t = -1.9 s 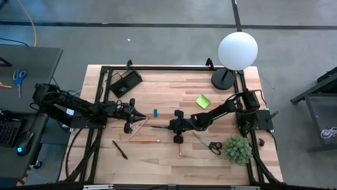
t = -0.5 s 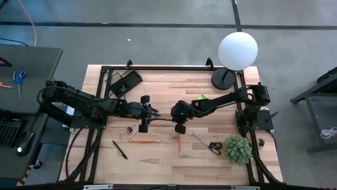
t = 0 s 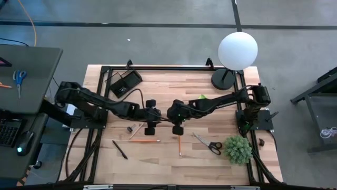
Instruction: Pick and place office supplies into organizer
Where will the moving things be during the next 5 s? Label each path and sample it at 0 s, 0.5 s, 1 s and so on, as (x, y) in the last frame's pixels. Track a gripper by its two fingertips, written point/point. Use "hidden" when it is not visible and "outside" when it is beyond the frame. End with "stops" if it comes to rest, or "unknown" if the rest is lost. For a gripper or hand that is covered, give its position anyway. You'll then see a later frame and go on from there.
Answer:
black pen: (162, 119) (162, 118) (162, 118) (163, 119) (162, 119) (162, 120) (154, 111) (140, 97) (138, 98) (144, 101) (146, 101)
robot's left gripper: (161, 116)/(161, 121) (161, 116)/(162, 119) (161, 119)/(161, 119) (160, 119)/(160, 119) (160, 119)/(160, 119) (155, 121)/(155, 121) (148, 113)/(148, 113) (137, 98)/(137, 98) (138, 99)/(138, 99) (146, 102)/(146, 102) (147, 102)/(147, 102)
robot's right gripper: (168, 121)/(168, 120) (168, 120)/(169, 119) (168, 120)/(168, 119) (168, 120)/(168, 119) (168, 120)/(168, 119) (170, 119)/(170, 116) (172, 118)/(173, 113) (163, 118)/(163, 113) (154, 98)/(154, 93) (148, 99)/(148, 92) (148, 98)/(148, 97)

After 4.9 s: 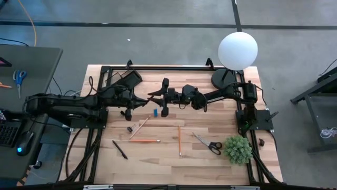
black pen: (146, 101) (146, 101) (145, 100) (144, 100) (144, 101) (141, 94) (120, 84) (114, 81) (113, 80) (112, 79) hidden
robot's left gripper: (147, 102)/(147, 102) (147, 102)/(147, 103) (147, 99)/(148, 104) (149, 100)/(149, 103) (151, 103)/(151, 103) (144, 95)/(144, 95) (130, 82)/(130, 82) (122, 73)/(122, 73) (117, 72)/(118, 72) (113, 70)/(113, 70) (114, 72)/(115, 72)
robot's right gripper: (148, 98)/(148, 95) (148, 97)/(148, 97) (145, 99)/(145, 98) (144, 101)/(144, 100) (145, 101)/(146, 99) (154, 106)/(154, 98) (166, 113)/(167, 107) (170, 118)/(170, 113) stops

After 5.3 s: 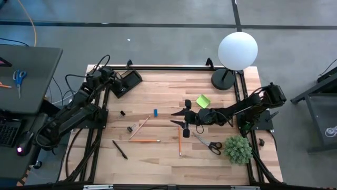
robot's left gripper: (115, 72)/(116, 73) (119, 73)/(120, 74) (127, 83)/(128, 84) (137, 99)/(137, 99) (142, 111)/(142, 112) (131, 107)/(132, 108) (123, 112)/(124, 113) (119, 115)/(122, 118) (118, 109)/(124, 116) (121, 110)/(125, 114) (119, 110)/(123, 114)

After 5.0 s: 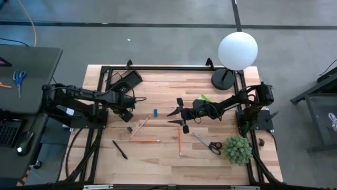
robot's left gripper: (119, 110)/(123, 114) (126, 108)/(130, 111) (132, 101)/(132, 101) (127, 107)/(133, 111) (127, 108)/(133, 112) (130, 109)/(132, 112) (129, 93)/(131, 96) (126, 85)/(128, 88) (123, 83)/(126, 86) (122, 81)/(127, 87) (136, 94)/(140, 99)

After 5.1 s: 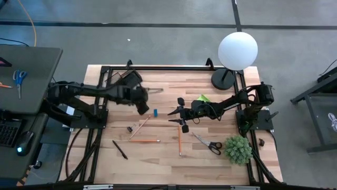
pale pink pencil: (140, 127) (140, 127) (140, 127) (140, 127) (140, 127) (140, 127) (140, 127) (140, 127) (140, 127) (144, 123) (150, 119)
robot's left gripper: (140, 98)/(144, 103) (144, 114)/(146, 118) (146, 117)/(148, 121) (145, 117)/(147, 121) (143, 116)/(145, 120) (145, 118)/(147, 121) (144, 118)/(146, 122) (146, 121)/(146, 121) (147, 122)/(147, 122) (151, 119)/(151, 119) (156, 118)/(156, 118)
robot's right gripper: (168, 120)/(167, 115) (168, 120)/(168, 115) (170, 124)/(169, 119) (177, 126)/(178, 122) (178, 126)/(180, 122) (180, 133)/(182, 128) (181, 132)/(182, 128) (181, 132)/(182, 128) (180, 132)/(181, 128) (178, 130)/(179, 125) (174, 129)/(175, 124)

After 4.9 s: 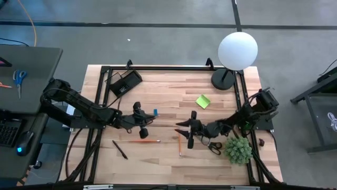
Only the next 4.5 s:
pale pink pencil: (150, 120) (152, 118) (154, 119) (156, 122) (159, 125) (159, 126) stops
robot's left gripper: (155, 118)/(155, 118) (159, 116)/(159, 116) (160, 119)/(160, 119) (160, 123)/(160, 123) (162, 127)/(162, 127) stops
robot's right gripper: (175, 130)/(176, 125) (171, 129)/(171, 124) (158, 128)/(158, 123) (153, 127)/(154, 122) (154, 132)/(154, 127) (154, 133)/(154, 127) (154, 131)/(154, 125) (154, 129)/(154, 127) stops

